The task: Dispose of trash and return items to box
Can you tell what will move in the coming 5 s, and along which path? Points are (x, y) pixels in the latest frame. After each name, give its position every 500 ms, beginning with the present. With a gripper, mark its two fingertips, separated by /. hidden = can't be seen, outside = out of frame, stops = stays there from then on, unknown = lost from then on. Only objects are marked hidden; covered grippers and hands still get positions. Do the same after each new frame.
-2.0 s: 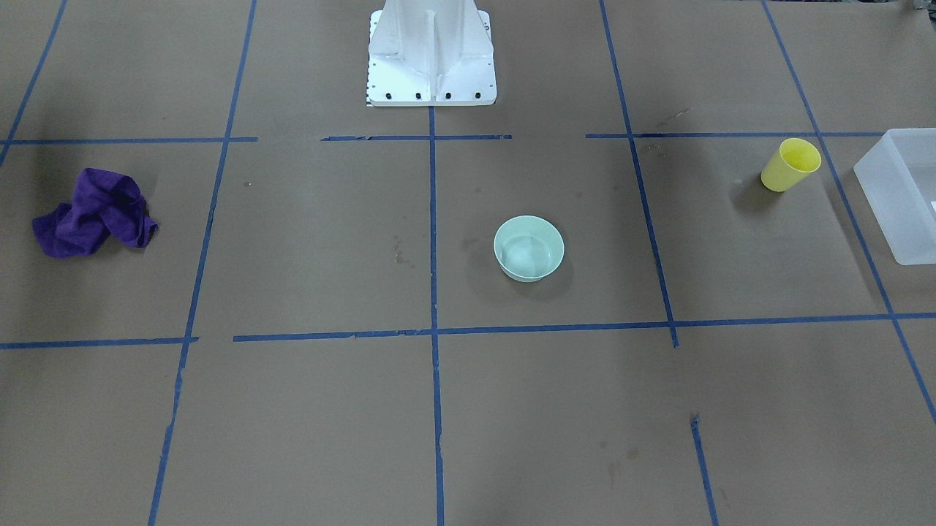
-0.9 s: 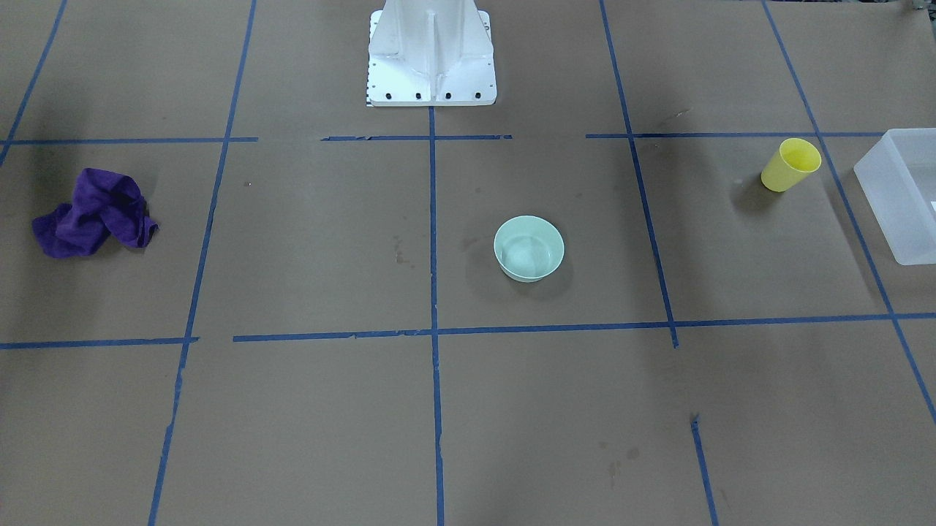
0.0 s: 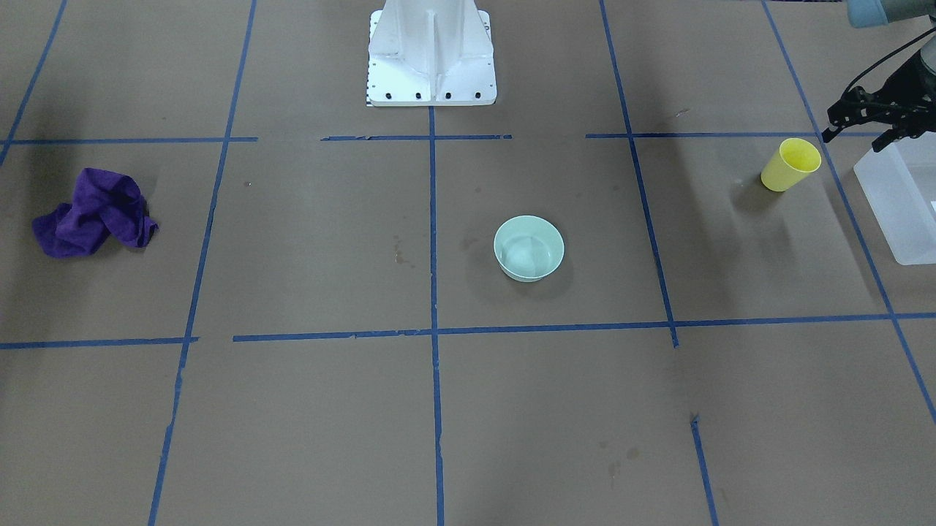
robot's left gripper: (873, 149)/(826, 140) (870, 141)/(824, 135) (858, 152)/(813, 145) (843, 165)/(798, 157) (824, 172)/(787, 165) (801, 172)/(791, 170) (797, 165)/(795, 165) (860, 166)/(858, 165) outside outside outside

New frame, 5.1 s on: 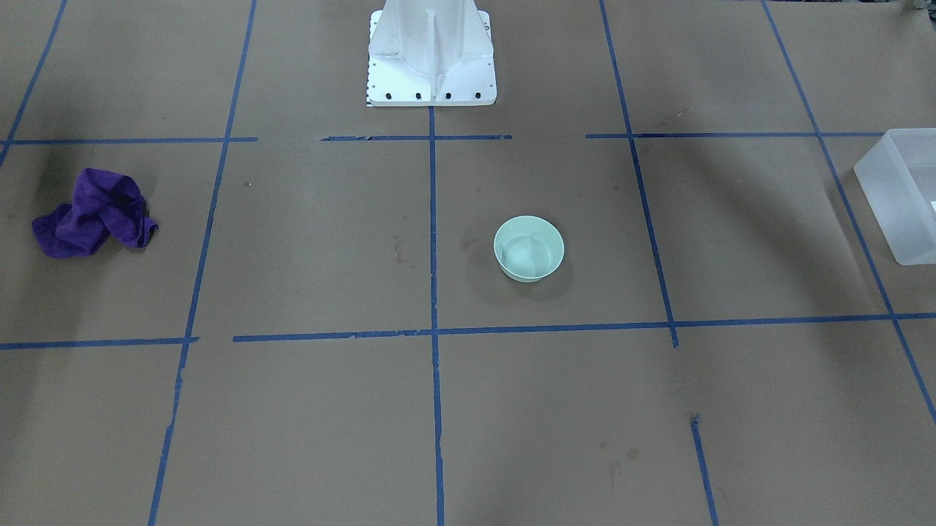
robot's left gripper: outside outside outside outside outside outside outside outside outside/(901, 208) outside/(892, 210) (862, 221)/(820, 214)
robot's right gripper: outside outside outside outside outside outside (8, 210)/outside (85, 186)/(31, 189) (118, 191)/(64, 188) (107, 197)/(87, 196) (55, 188)/(51, 188)

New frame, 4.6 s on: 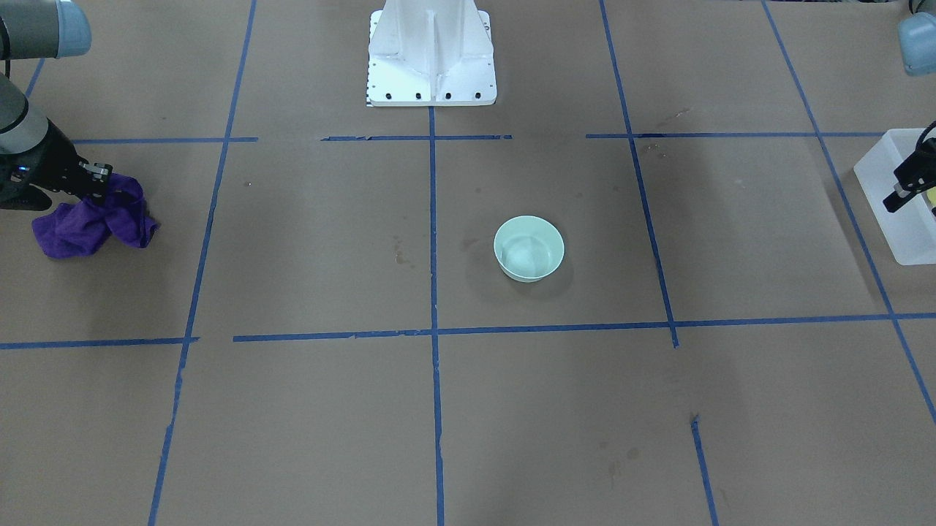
mint green bowl: (528, 248) (528, 248) (528, 248) (528, 248) (528, 248) (528, 248) (528, 248) (526, 244) (524, 240) (530, 236) (665, 220)
robot's left gripper: (932, 219)/(887, 210) (834, 222)/(793, 216) (697, 224)/(651, 220) (626, 219)/(580, 218) (610, 221)/(563, 220) (594, 217)/(548, 219) (575, 218)/(531, 223) (572, 226)/(532, 234) (558, 233)/(543, 236) (557, 232)/(555, 232) (661, 236)/(659, 236)
robot's right gripper: (101, 197)/(87, 196) (33, 185)/(30, 184) outside outside outside outside outside outside outside outside outside

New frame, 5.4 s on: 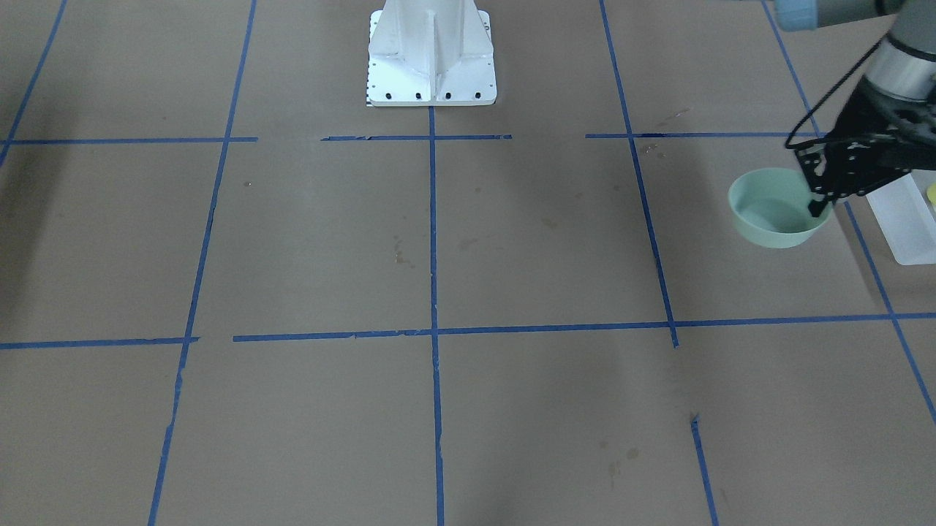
mint green bowl: (778, 207) hidden hidden hidden hidden hidden (932, 193) (928, 203) (924, 214) stops
robot's left gripper: (811, 217)/(809, 217) outside outside outside outside outside outside outside outside outside outside/(926, 200)

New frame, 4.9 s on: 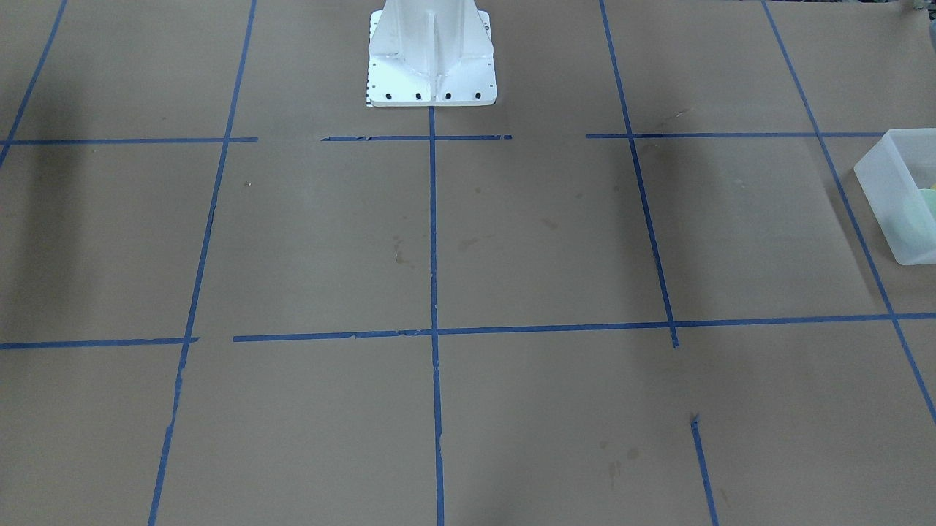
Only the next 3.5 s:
robot's left gripper: outside outside/(903, 200) outside/(905, 184) outside/(918, 168) outside/(919, 167) outside/(914, 165) outside/(901, 157) outside/(908, 169)

